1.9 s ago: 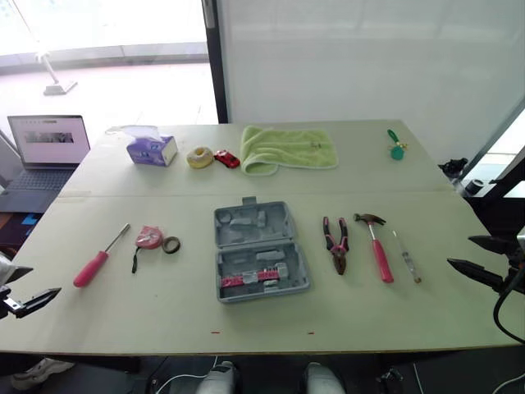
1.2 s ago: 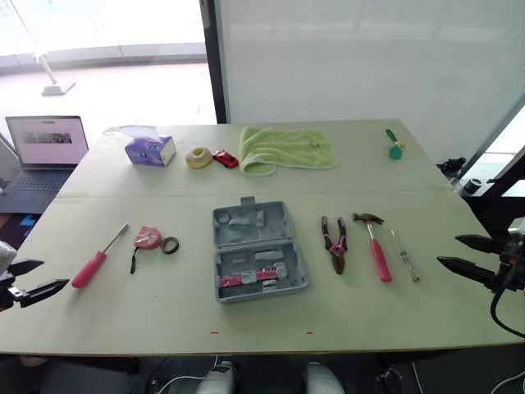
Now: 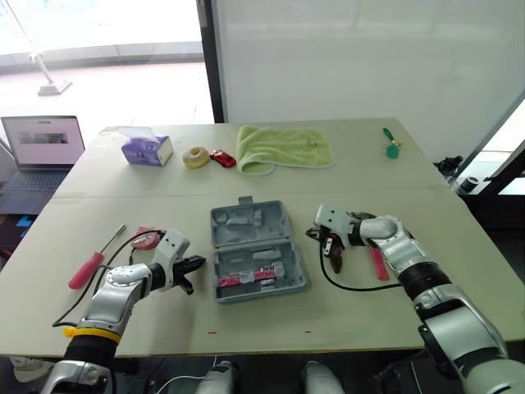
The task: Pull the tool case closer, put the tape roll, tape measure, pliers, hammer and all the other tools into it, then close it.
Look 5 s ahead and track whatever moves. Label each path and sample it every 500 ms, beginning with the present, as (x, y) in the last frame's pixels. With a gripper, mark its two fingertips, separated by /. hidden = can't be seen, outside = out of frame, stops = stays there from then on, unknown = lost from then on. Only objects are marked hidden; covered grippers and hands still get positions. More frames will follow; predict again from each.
gray tool case: (256, 250) (260, 248) (260, 260) (259, 284) (259, 297) (260, 306) (261, 316) stops
left gripper: (204, 258)/(206, 260) (219, 245)/(221, 247) (220, 255)/(221, 257) (216, 279)/(217, 281) (216, 290)/(216, 292) (217, 297)/(217, 299) (217, 305)/(218, 306) (203, 304)/(204, 305) (125, 296)/(133, 300) (49, 280)/(85, 288) (82, 270)/(118, 281)
right gripper: (306, 231)/(306, 234) (294, 237)/(294, 239) (291, 247)/(291, 249) (293, 271)/(293, 272) (295, 283)/(295, 285) (297, 292)/(297, 294) (299, 301)/(299, 303) (314, 304)/(314, 306) (389, 295)/(382, 299) (447, 262)/(422, 274) (336, 220)/(329, 250)

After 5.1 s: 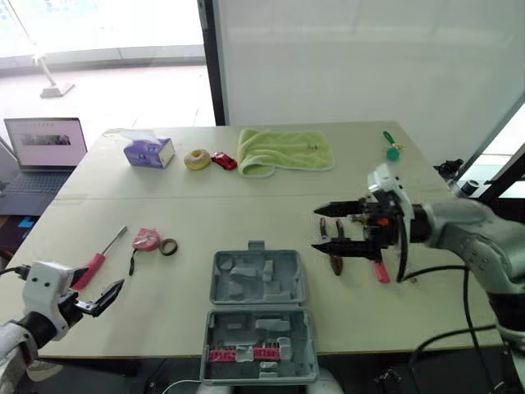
black tape roll: (168, 247) (169, 246) (170, 245) (172, 245) (174, 245) (192, 247) (209, 250) (222, 256) (226, 260) stops
left gripper: (89, 268)/(125, 279) (133, 252)/(163, 255) (169, 240)/(193, 236) (171, 240)/(189, 237) (173, 240)/(185, 239) (193, 243)/(201, 246) (213, 247)/(217, 253) (227, 254)/(228, 261) (233, 258)/(232, 269) (230, 243)/(232, 259) (230, 243)/(233, 257)
right gripper: (313, 211)/(311, 245) (304, 227)/(308, 267) (298, 241)/(307, 285) (304, 241)/(312, 284) (310, 241)/(317, 284) (307, 241)/(310, 283) (305, 240)/(303, 282) (303, 240)/(296, 281) stops

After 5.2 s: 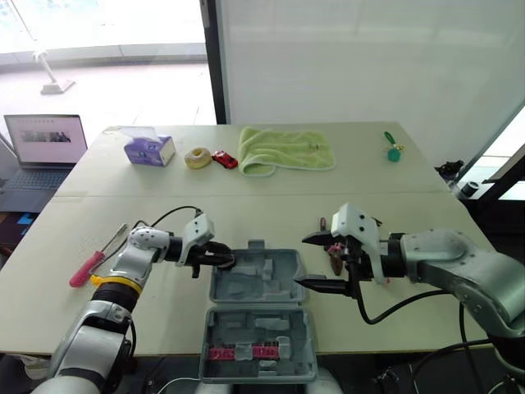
pink tape measure: hidden hidden (149, 238) (149, 238) (151, 237) (152, 236) (149, 237) (151, 237) (156, 250) (170, 290) (164, 320)
left gripper: (231, 250)/(234, 260) (223, 235)/(230, 250) (130, 240)/(152, 255) (40, 277)/(75, 283) (42, 293)/(80, 294) (81, 279)/(118, 281) (124, 244)/(148, 249) (143, 248)/(147, 250) (163, 261)/(165, 263) (171, 307)/(173, 309) (154, 338)/(157, 339)
right gripper: (301, 240)/(294, 281) (324, 244)/(313, 280) (401, 259)/(378, 281) (444, 260)/(414, 271) (379, 236)/(363, 257) (293, 212)/(294, 248) (295, 211)/(289, 245) (311, 207)/(300, 240) (317, 213)/(305, 245) (307, 203)/(295, 232) (297, 202)/(287, 231)

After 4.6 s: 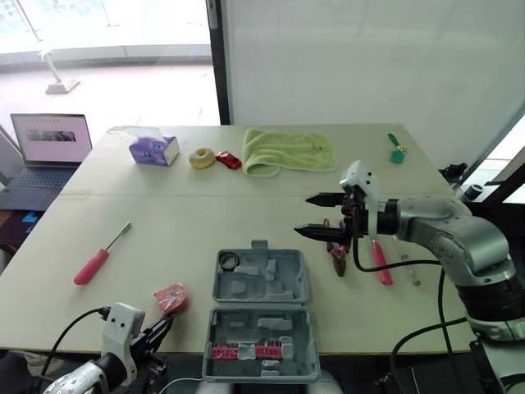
pink tape measure: (171, 299) (162, 325) (161, 328) (160, 330) (160, 331) (177, 291) (218, 270) (240, 272) (263, 284) (306, 300) (337, 311)
left gripper: (171, 317)/(173, 318) (149, 343)/(153, 345) (154, 330)/(155, 348) (159, 317)/(157, 352) (163, 313)/(160, 354) (177, 275)/(178, 311) (216, 253)/(217, 289) (240, 254)/(240, 291) (235, 256)/(235, 295) (227, 268)/(227, 312) (229, 288)/(230, 334)
right gripper: (305, 200)/(294, 229) (295, 203)/(285, 231) (298, 209)/(288, 239) (300, 216)/(290, 247) (305, 221)/(294, 253) (307, 240)/(297, 272) (281, 256)/(276, 272) (252, 268)/(250, 268) (269, 282)/(267, 280) (314, 300)/(312, 298) (348, 314)/(342, 308)

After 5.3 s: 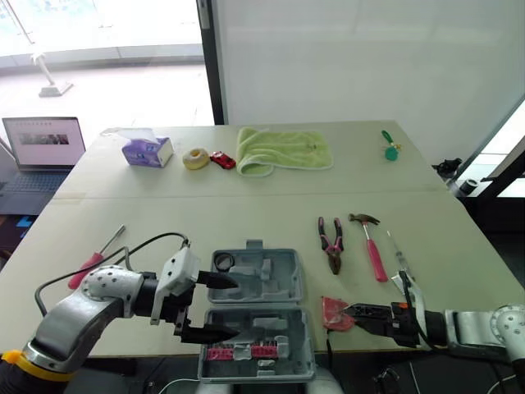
pink tape measure: (338, 314) (335, 314) (337, 314) (337, 313) (335, 308) (319, 276) (294, 251) (286, 260) (284, 263) (282, 264) (277, 261)
left gripper: (239, 286)/(240, 332) (239, 273)/(239, 318) (230, 258)/(233, 299) (222, 264)/(226, 305) (223, 270)/(222, 314) (216, 276)/(218, 319) (203, 279)/(209, 320) (199, 280)/(206, 320) (199, 280)/(206, 320) (199, 281)/(206, 321) (199, 284)/(207, 325)
right gripper: (353, 322)/(343, 309) (391, 291)/(379, 319) (343, 276)/(342, 318) (332, 290)/(329, 328) (332, 293)/(325, 324) (318, 262)/(312, 292) (296, 239)/(290, 265) (288, 248)/(284, 271) (287, 252)/(282, 275) (284, 254)/(279, 277) (284, 250)/(279, 272)

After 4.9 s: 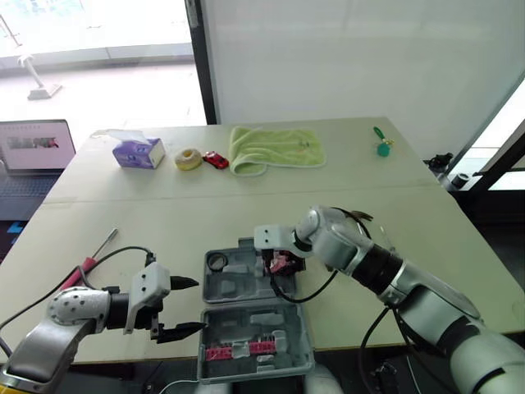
left gripper: (199, 284)/(208, 325) (199, 282)/(207, 323) (199, 275)/(207, 314) (199, 277)/(206, 316) (173, 265)/(187, 298) (91, 271)/(121, 287) (45, 290)/(83, 298) (87, 261)/(119, 274) (189, 235)/(196, 272) (234, 224)/(231, 266) (230, 231)/(229, 272)
right gripper: (281, 252)/(276, 273) (296, 241)/(290, 266) (282, 239)/(278, 257) (282, 247)/(278, 265) (311, 245)/(299, 265) (401, 248)/(371, 262) (445, 251)/(413, 258) (379, 221)/(361, 243) (356, 245)/(341, 274) (365, 261)/(341, 281) (355, 254)/(327, 264)

